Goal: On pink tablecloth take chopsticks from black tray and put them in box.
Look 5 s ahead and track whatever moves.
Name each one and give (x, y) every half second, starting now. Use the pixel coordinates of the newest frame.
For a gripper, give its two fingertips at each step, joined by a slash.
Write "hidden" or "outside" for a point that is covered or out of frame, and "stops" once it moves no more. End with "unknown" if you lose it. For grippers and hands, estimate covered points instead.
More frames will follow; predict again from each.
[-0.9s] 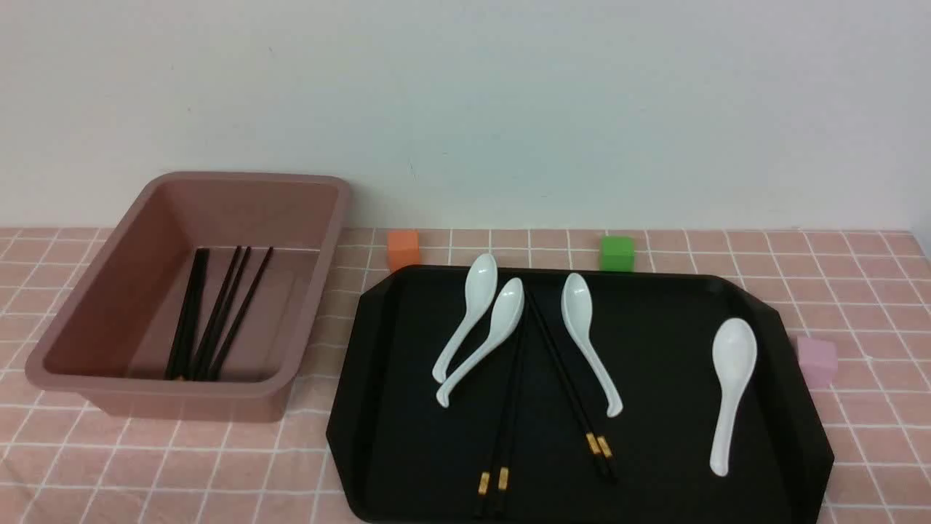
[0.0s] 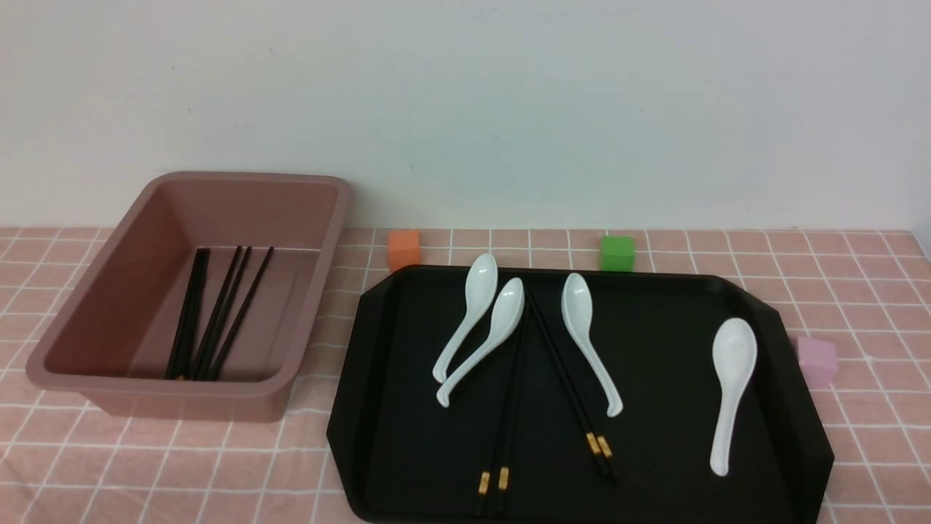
pair of black chopsticks with gold bands: (508, 406) (508, 406) (508, 406) (508, 406) (508, 406) (508, 406) (508, 406) (508, 406) (516, 390) (495, 313) (417, 215)
pair of black chopsticks with gold bands: (572, 386) (572, 386) (572, 386) (572, 386) (572, 386) (573, 387) (573, 387) (573, 387) (602, 373) (594, 381) (594, 381)
white soup spoon: (588, 338) (588, 338) (588, 338) (588, 338) (588, 338) (588, 338) (588, 338) (588, 338) (680, 348) (669, 338) (679, 341)
robot's left gripper: outside (15, 500)/(27, 482) (35, 458)/(40, 451) (235, 425)/(235, 425) (521, 418)/(521, 418) (519, 418)/(564, 433) (506, 416)/(554, 435) (512, 421)/(551, 437) (527, 428)/(541, 432) (511, 338)/(528, 342) (369, 223)/(387, 225)

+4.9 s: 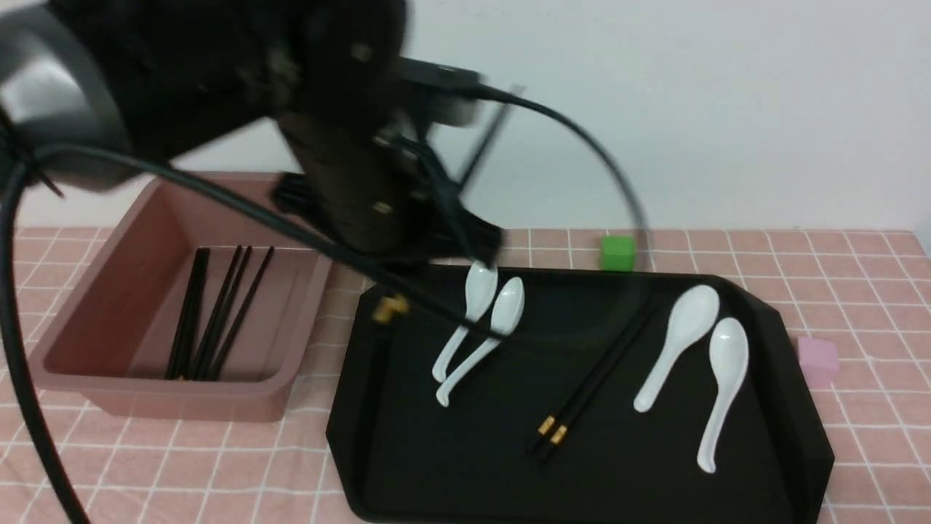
pair of black chopsticks with gold bands: (447, 210) (298, 236) (240, 254) (240, 277) (231, 313) stops
robot's left gripper: (423, 237)/(441, 240) (237, 248)/(253, 248) (250, 273)/(265, 273) (247, 269)/(266, 269) (238, 271)/(291, 269) (181, 140)/(181, 140) (35, 406)/(35, 406) (52, 487)/(52, 487) outside outside outside

